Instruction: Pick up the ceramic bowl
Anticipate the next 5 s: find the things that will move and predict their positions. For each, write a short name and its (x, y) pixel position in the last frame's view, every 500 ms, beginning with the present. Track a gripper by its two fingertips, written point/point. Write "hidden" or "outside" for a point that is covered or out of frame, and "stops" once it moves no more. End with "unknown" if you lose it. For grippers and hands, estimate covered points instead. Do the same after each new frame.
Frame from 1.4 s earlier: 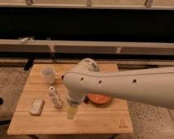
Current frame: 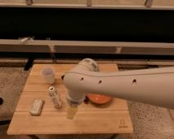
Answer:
robot's right gripper: (70, 117)/(72, 93) (70, 117)/(72, 93) (71, 117)/(74, 93) (87, 111)/(92, 91) (100, 106)/(105, 89) (109, 103)/(114, 88) (108, 100)/(112, 85) (107, 99)/(111, 83) (108, 96)/(112, 82) (110, 94)/(114, 80) (108, 92)/(112, 79)

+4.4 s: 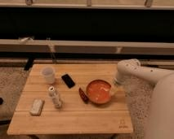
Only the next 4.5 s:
orange ceramic bowl: (100, 92) (100, 92) (100, 92) (100, 92) (100, 92) (100, 92) (104, 94) (110, 95) (112, 94) (112, 94)
robot's right gripper: (110, 94)/(114, 80) (108, 92)/(112, 79) (108, 92)/(112, 79) (109, 93)/(113, 80) (107, 94)/(110, 80) (106, 91)/(108, 84) (108, 87)/(108, 86) (111, 83)/(111, 83) (112, 82)/(112, 81) (112, 81)/(112, 80)

